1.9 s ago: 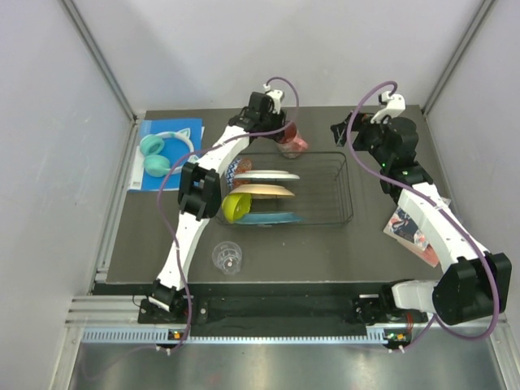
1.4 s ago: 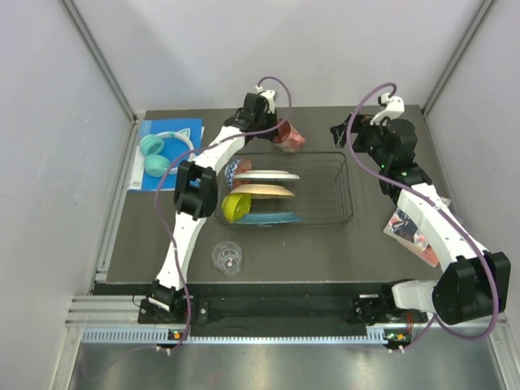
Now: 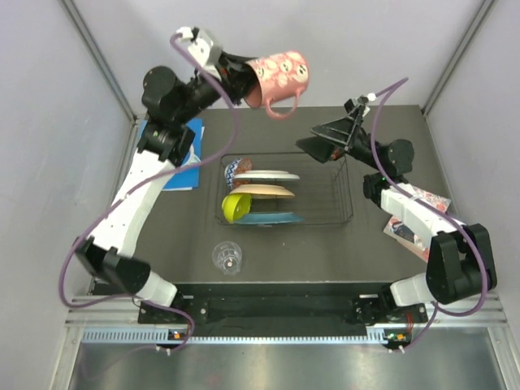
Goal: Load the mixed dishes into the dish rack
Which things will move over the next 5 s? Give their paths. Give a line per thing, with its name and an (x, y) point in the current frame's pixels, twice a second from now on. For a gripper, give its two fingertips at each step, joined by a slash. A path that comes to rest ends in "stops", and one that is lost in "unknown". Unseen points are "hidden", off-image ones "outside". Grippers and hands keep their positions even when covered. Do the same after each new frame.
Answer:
pink patterned mug: (278, 81) (280, 109) (280, 115) (280, 115) (279, 114) (278, 112) (276, 111) (273, 112) (276, 111) (294, 102) (328, 96)
robot's left gripper: (262, 59)/(265, 63) (266, 93)/(269, 96) (269, 95)/(272, 98) (271, 96)/(274, 99) (269, 95)/(273, 99) (266, 94)/(270, 97) (266, 90)/(269, 94) (261, 91)/(265, 95) (253, 103)/(266, 116) (239, 113)/(264, 137) (210, 135)/(239, 155)
robot's right gripper: (310, 128)/(296, 141) (312, 140)/(291, 149) (296, 141)/(280, 151) (284, 128)/(271, 138) (281, 125)/(269, 134) (277, 125)/(268, 133) (274, 124)/(264, 133) (267, 133)/(265, 135) (264, 139)/(263, 141) (287, 124)/(286, 126) (318, 122)/(321, 122)

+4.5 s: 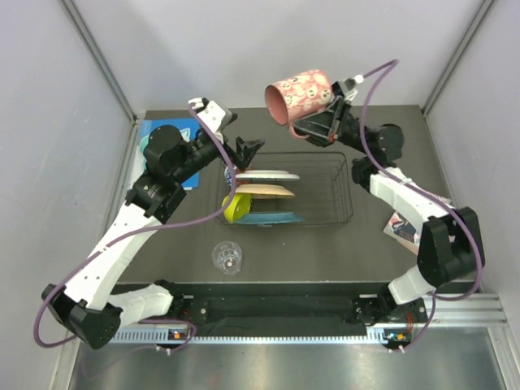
pink patterned mug: (299, 99) (329, 98) (324, 134) (319, 167) (318, 171) (316, 174) (314, 176) (315, 178) stops
robot's left gripper: (238, 116)/(264, 140) (208, 136)/(237, 156) (204, 151)/(233, 166) (180, 150)/(208, 157) (178, 149)/(206, 156) (178, 145)/(205, 151) (177, 142)/(205, 148) (171, 134)/(199, 140) (167, 131)/(195, 138) (176, 187)/(199, 203) (188, 216)/(204, 239)
robot's right gripper: (292, 122)/(290, 124) (320, 128)/(323, 128) (333, 177)/(336, 176) (324, 187)/(328, 187) (323, 185)/(326, 185) (320, 192)/(324, 191) (317, 194)/(320, 193) (315, 202)/(328, 200) (310, 204)/(337, 198) (325, 173)/(356, 174) (336, 173)/(367, 177)

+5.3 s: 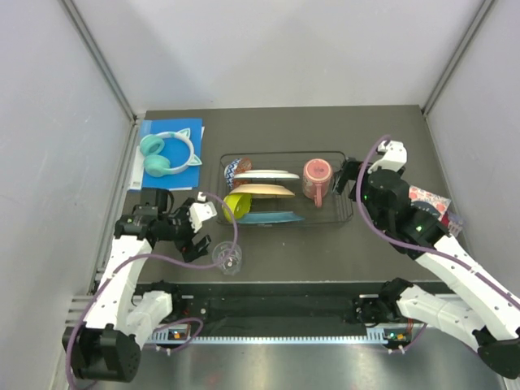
clear glass tumbler: (227, 258) (226, 258) (217, 256) (216, 221) (239, 133) (246, 123) (250, 134) (255, 142) (257, 144) (259, 144) (264, 144)
robot's left gripper: (199, 227)/(209, 252) (215, 233)/(221, 258) (219, 249)/(219, 249) (213, 209)/(214, 210) (227, 114)/(227, 115) (235, 110)/(235, 110) (241, 126)/(241, 126) (246, 134)/(246, 134) (247, 137)/(247, 137) (248, 135)/(248, 136) (247, 141)/(248, 142)
robot's right gripper: (337, 172)/(368, 177) (336, 175)/(368, 179) (336, 175)/(368, 179) (329, 173)/(359, 175) (288, 154)/(296, 150) (292, 148)/(278, 148) (275, 133)/(262, 137) (267, 130)/(254, 135) (260, 131)/(249, 136) (256, 143)/(248, 148) (257, 148)/(251, 151)

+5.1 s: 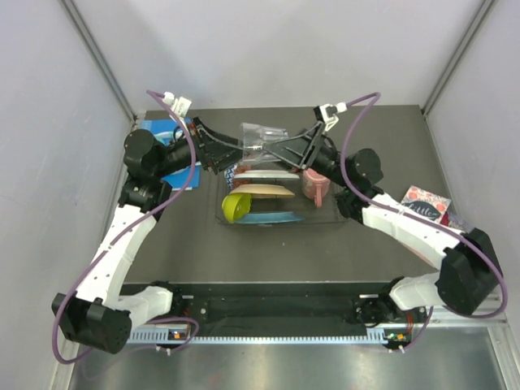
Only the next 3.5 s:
clear glass tumbler: (265, 144) (294, 150) (323, 186) (330, 204) stops
robot's left gripper: (243, 141)/(250, 150) (218, 138)/(232, 148) (188, 143)/(206, 146) (187, 148)/(206, 153) stops
robot's right gripper: (263, 144)/(258, 146) (282, 141)/(292, 140) (324, 193)/(345, 189) (325, 202)/(346, 197) (320, 204)/(339, 197) (317, 204)/(336, 197) (316, 210)/(334, 203) (316, 212)/(343, 202)

